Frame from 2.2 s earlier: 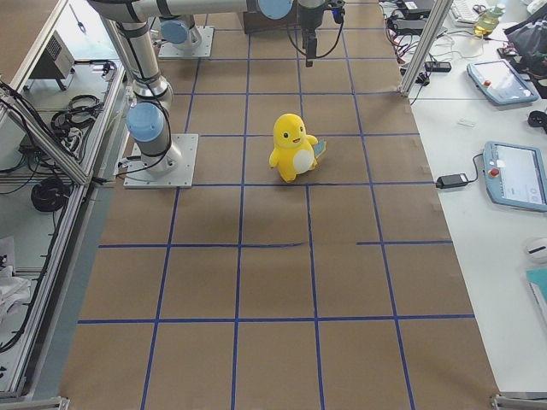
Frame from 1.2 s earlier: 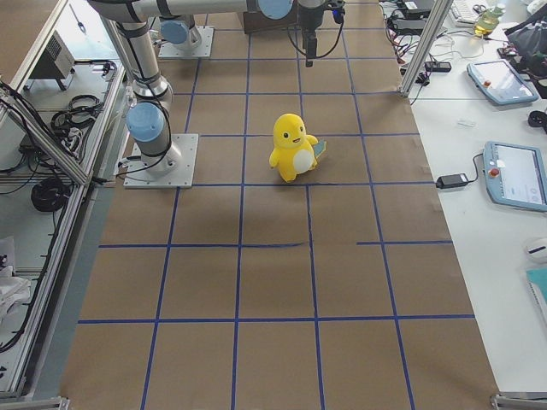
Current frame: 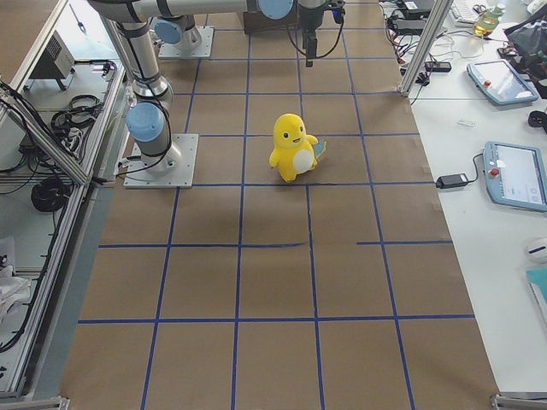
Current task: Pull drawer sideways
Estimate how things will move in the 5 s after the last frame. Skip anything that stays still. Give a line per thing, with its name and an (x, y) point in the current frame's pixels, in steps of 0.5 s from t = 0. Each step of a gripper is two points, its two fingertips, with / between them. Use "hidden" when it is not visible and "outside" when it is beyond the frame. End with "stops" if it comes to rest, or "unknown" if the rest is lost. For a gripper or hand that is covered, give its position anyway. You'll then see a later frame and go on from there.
robot's left gripper: (293, 11)/(301, 26) (290, 5)/(298, 22) outside/(287, 18) outside/(284, 5) outside/(284, 7) outside/(284, 4) outside/(284, 5) stops

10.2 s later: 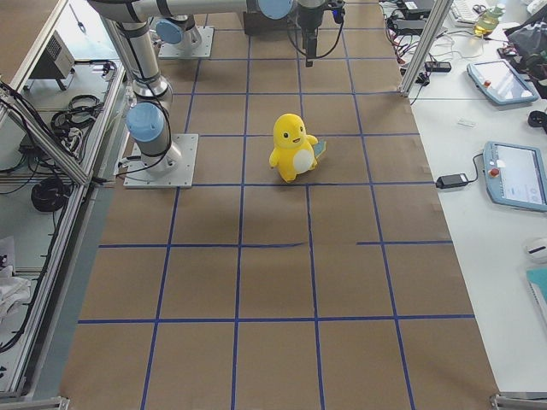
robot's left gripper: outside/(287, 3) (289, 3)/(288, 8) (288, 7)/(288, 12) (289, 6)/(288, 11) (291, 2)/(288, 13) outside/(285, 15) (288, 1)/(285, 13) (288, 2)/(286, 10) (287, 3)/(286, 9) stops

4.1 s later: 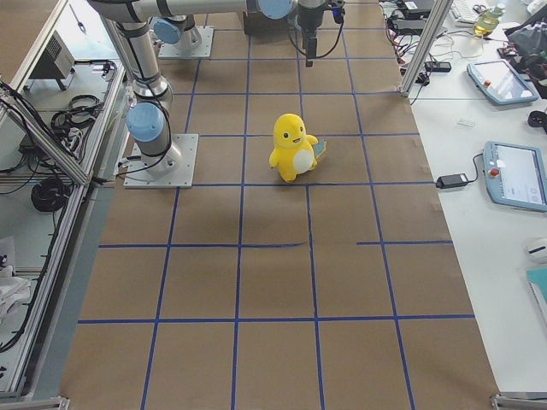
robot's left gripper: (287, 3)/(286, 9) (288, 1)/(287, 6) (290, 1)/(288, 6) (289, 3)/(288, 8) (290, 4)/(289, 9) (290, 7)/(289, 12) (291, 5)/(289, 12) (294, 6)/(291, 22) (299, 3)/(297, 20) outside/(294, 0) outside

